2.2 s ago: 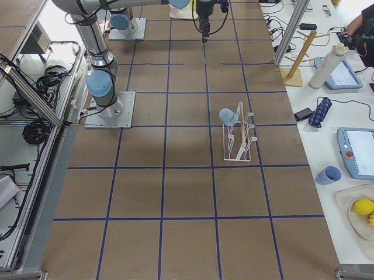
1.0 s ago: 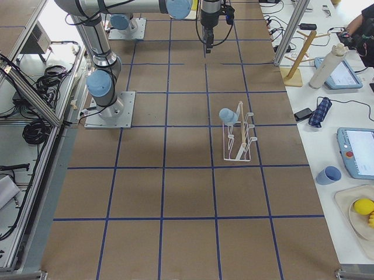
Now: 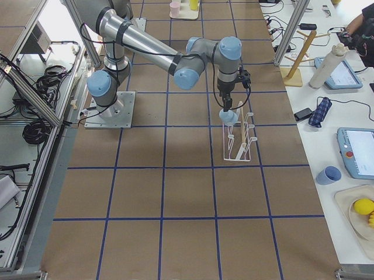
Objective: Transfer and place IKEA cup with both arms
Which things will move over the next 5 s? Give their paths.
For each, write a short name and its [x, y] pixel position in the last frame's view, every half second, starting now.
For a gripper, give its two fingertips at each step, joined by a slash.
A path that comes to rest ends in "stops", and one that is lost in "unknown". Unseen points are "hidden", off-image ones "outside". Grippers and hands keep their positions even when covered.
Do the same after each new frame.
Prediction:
light blue cup: [228, 117] [228, 117] [228, 117] [228, 115] [228, 114] [228, 112] [221, 98] [211, 79] [200, 60] [195, 50] hidden
black gripper: [226, 112]/[226, 106] [229, 116]/[228, 110] [231, 121]/[230, 114] [231, 120]/[230, 114] [231, 118]/[230, 112] [231, 116]/[230, 110] [224, 102]/[223, 96] [215, 84]/[213, 78] [203, 67]/[202, 60] [198, 55]/[198, 48] [202, 49]/[202, 42]

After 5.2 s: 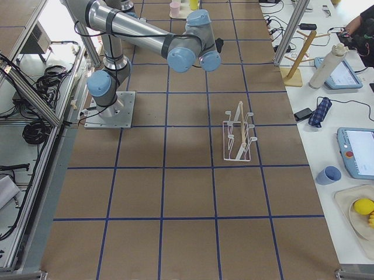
black gripper: [204, 46]/[203, 39] [204, 41]/[204, 34] [205, 35]/[205, 29] [205, 32]/[205, 26] [205, 32]/[205, 25] [205, 32]/[205, 25] [205, 33]/[205, 24] [206, 35]/[206, 26] [206, 37]/[206, 28] [207, 39]/[207, 30] [202, 41]/[203, 33]

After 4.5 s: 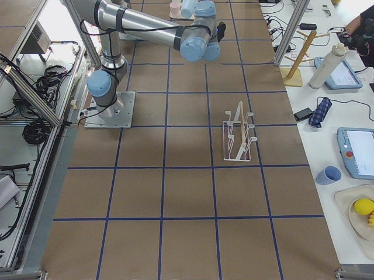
black gripper: [207, 39]/[207, 30] [202, 42]/[203, 34] [196, 44]/[197, 37] [192, 46]/[192, 41] [198, 48]/[198, 44] [204, 50]/[204, 46] [207, 44]/[207, 40] [207, 42]/[207, 38] [205, 42]/[205, 39] stops

